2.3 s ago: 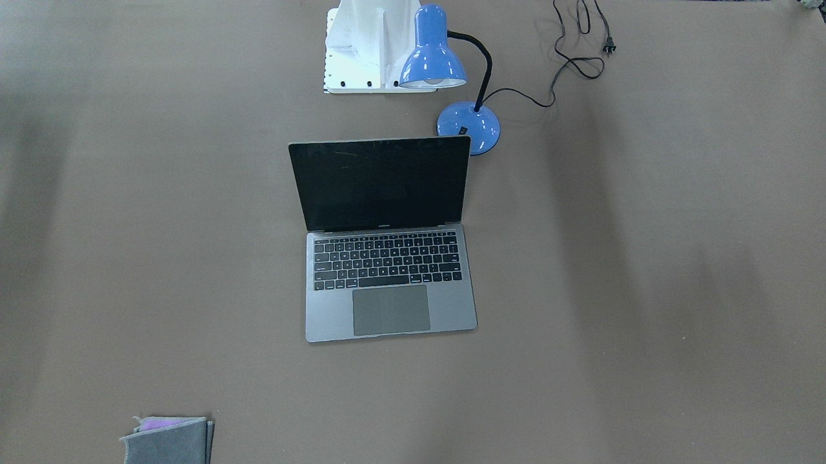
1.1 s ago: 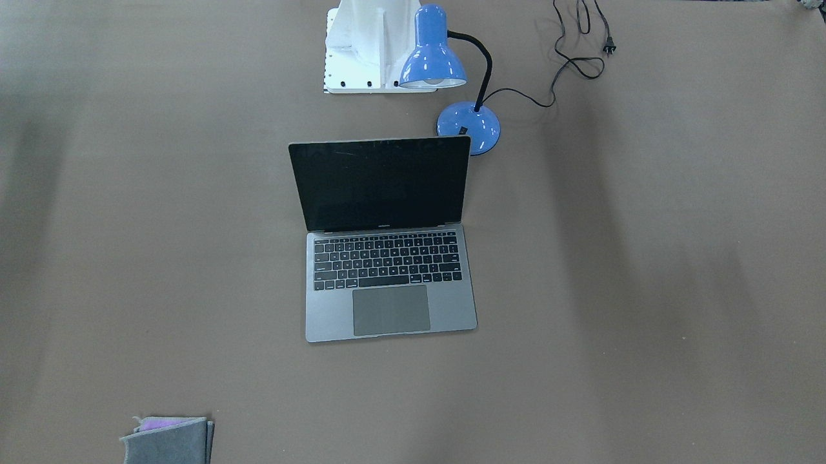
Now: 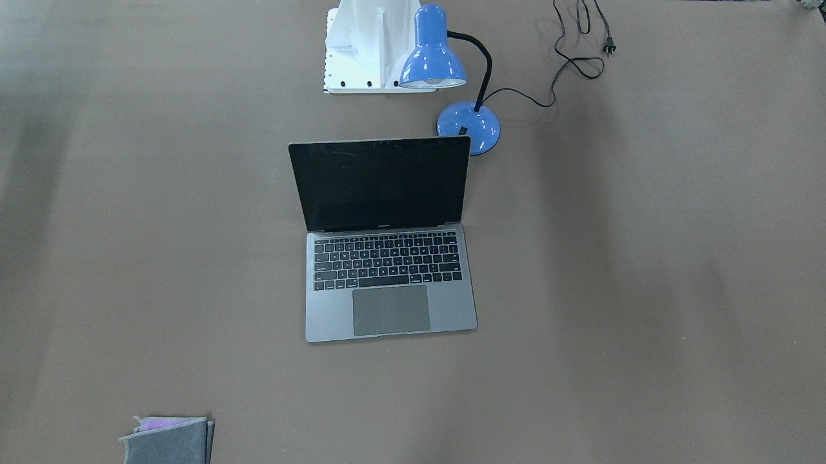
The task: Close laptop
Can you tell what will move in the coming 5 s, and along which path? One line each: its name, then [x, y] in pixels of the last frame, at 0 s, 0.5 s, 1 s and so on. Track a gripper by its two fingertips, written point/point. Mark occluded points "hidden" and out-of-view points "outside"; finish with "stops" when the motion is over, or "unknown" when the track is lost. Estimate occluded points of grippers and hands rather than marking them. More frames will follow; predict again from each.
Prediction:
silver laptop: [385, 236] [385, 236] [385, 236] [385, 236] [385, 236] [385, 236] [385, 236] [385, 238] [385, 246] [387, 262] [388, 272]
robot's left gripper: outside outside/[816, 129] [724, 126]/[724, 126] [577, 117]/[577, 117] [505, 110]/[505, 110] [475, 114]/[475, 114] [463, 121]/[463, 121] [457, 130]/[457, 130] [458, 140]/[458, 140] [457, 171]/[457, 171] [459, 218]/[459, 218]
robot's right gripper: outside outside [49, 133]/[49, 133] [199, 112]/[199, 112] [268, 100]/[268, 100] [291, 118]/[291, 118] [296, 135]/[296, 135] [296, 146]/[296, 146] [301, 164]/[301, 164] [298, 194]/[298, 194] [310, 234]/[310, 234]

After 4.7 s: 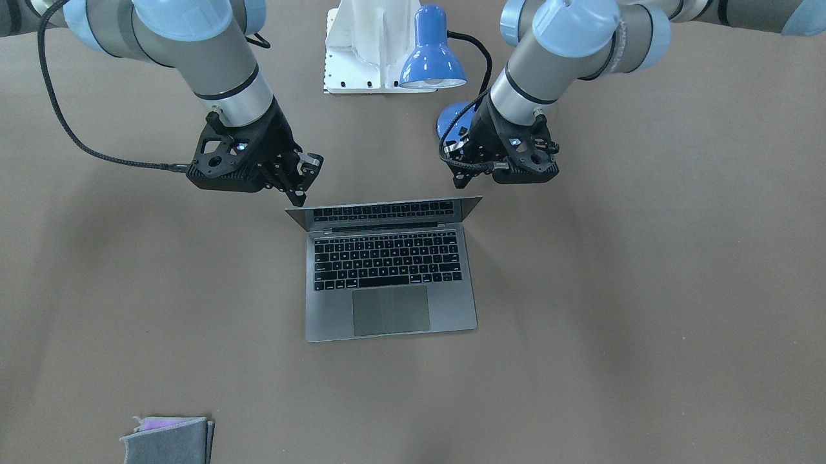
robot's left gripper: [456, 187]/[456, 187] [460, 232]/[460, 232] [461, 267]/[461, 267] [460, 287]/[460, 287] [461, 299]/[461, 299] [464, 309]/[464, 309] [462, 308]/[462, 308] [554, 283]/[548, 283] [738, 210]/[725, 209] outside outside
robot's right gripper: [301, 203]/[301, 203] [313, 257]/[313, 257] [319, 307]/[319, 307] [324, 320]/[324, 320] [321, 327]/[321, 327] [322, 324]/[322, 324] [322, 323]/[322, 323] [191, 318]/[191, 318] [5, 245]/[5, 245] outside outside

